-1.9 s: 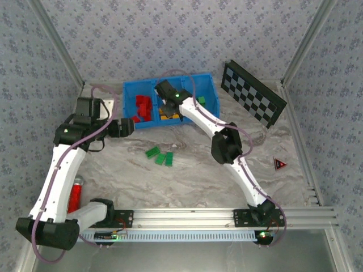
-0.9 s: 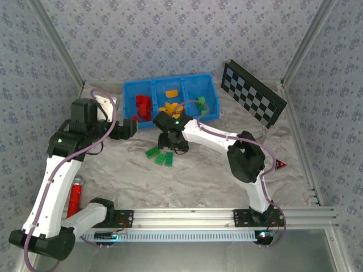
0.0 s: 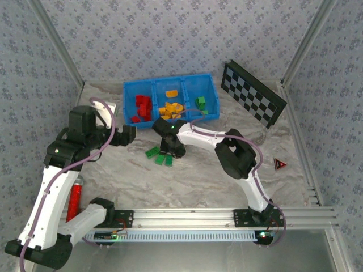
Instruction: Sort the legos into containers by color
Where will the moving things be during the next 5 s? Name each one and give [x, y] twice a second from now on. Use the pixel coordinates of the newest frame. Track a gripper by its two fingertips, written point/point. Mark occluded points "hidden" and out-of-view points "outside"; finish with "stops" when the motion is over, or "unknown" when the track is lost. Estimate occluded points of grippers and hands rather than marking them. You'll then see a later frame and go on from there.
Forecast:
green lego brick: [169, 159] [181, 153] [194, 147] [200, 133] [202, 112] [206, 105] [209, 105] stops
robot's left gripper: [111, 123]/[133, 128] [110, 124]/[133, 128] [111, 123]/[133, 128] [108, 119]/[131, 125] [110, 117]/[133, 123] [110, 117]/[133, 123] [108, 117]/[131, 123] [104, 119]/[128, 126] [105, 121]/[128, 128] stops
robot's right gripper: [166, 154]/[175, 156] [170, 156]/[180, 158] [180, 157]/[186, 156] [210, 104]/[215, 103] [203, 97]/[208, 96] [202, 100]/[209, 97] [188, 97]/[199, 93] [154, 141]/[172, 129] [153, 163]/[168, 150] [155, 161]/[165, 152] [164, 151]/[171, 146]

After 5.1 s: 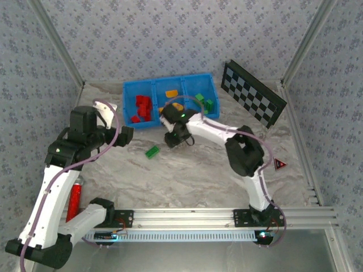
robot's left gripper: [106, 122]/[129, 129] [106, 118]/[129, 124] [110, 118]/[131, 123] [113, 116]/[134, 122] [111, 114]/[133, 120] [109, 117]/[131, 125] [112, 122]/[134, 134] [110, 128]/[132, 141] [111, 130]/[132, 143] [111, 130]/[132, 144] [114, 127]/[135, 141]
robot's right gripper: [171, 143]/[179, 139] [199, 92]/[207, 90] [197, 91]/[204, 90] [195, 93]/[205, 91] [192, 88]/[203, 86] [161, 98]/[180, 88] [151, 148]/[159, 130] [158, 159]/[154, 142] [156, 162]/[152, 149] [158, 158]/[157, 154] [197, 111]/[200, 108]

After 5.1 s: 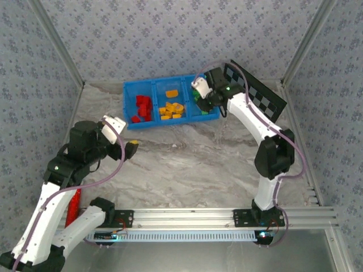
robot's left gripper: [115, 127]/[136, 141] [117, 125]/[137, 138] [118, 124]/[138, 137] [118, 124]/[138, 138] [120, 112]/[141, 125] [107, 97]/[131, 107] [99, 123]/[121, 124] [97, 138]/[117, 136] [101, 134]/[120, 131] stops
robot's right gripper: [201, 105]/[204, 102] [201, 110]/[205, 108] [197, 108]/[201, 108] [193, 110]/[199, 109] [192, 105]/[200, 104] [200, 101]/[214, 96] [233, 136]/[255, 131] [237, 142]/[258, 141] [241, 138]/[262, 138] [245, 130]/[266, 130] [239, 131]/[258, 130]

